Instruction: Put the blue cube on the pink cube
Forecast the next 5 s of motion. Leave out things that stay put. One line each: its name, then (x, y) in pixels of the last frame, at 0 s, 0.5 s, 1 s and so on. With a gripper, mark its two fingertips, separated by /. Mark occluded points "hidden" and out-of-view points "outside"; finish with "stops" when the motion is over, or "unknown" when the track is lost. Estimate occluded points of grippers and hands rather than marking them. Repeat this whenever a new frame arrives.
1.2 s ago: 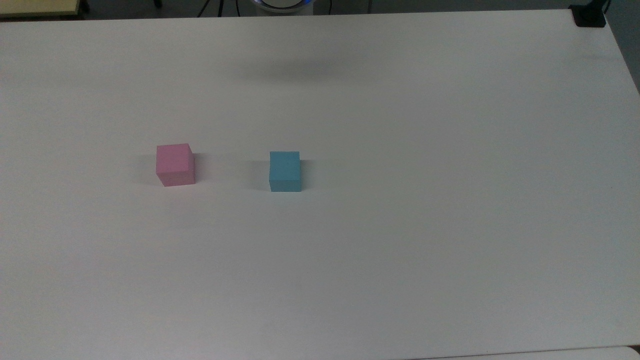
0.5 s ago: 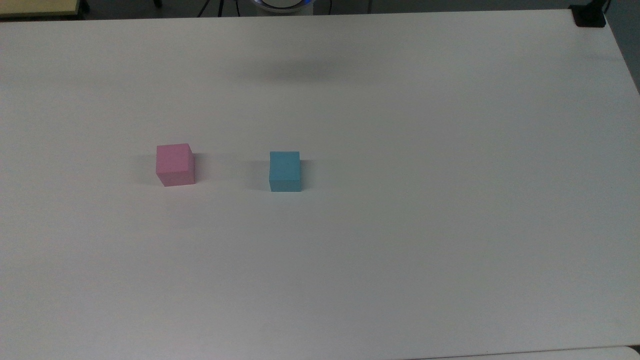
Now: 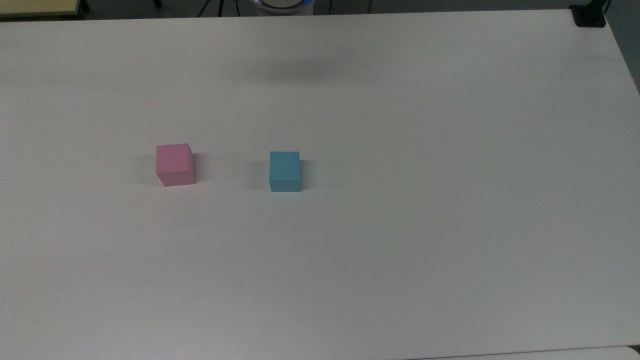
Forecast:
blue cube: (285, 171) (285, 171) (285, 171) (285, 171) (285, 171) (285, 171) (285, 171) (285, 171) (284, 172) (265, 164) (218, 139)
black two-finger gripper: outside outside outside outside (201, 54)/(259, 47) (252, 123)/(305, 119) (255, 148)/(305, 153) (264, 162)/(309, 169) (263, 166)/(303, 172) (249, 160)/(282, 163) (200, 137)/(237, 137)

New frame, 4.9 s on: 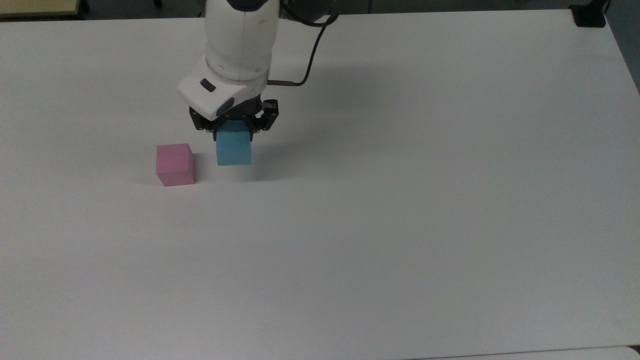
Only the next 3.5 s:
blue cube: (233, 142) (176, 130) (169, 133) (167, 145) stops
black two-finger gripper: (215, 140)/(251, 140) (158, 126)/(195, 129) (151, 129)/(187, 133) (145, 140)/(189, 145) (140, 138)/(191, 144) (142, 76)/(199, 83) outside outside

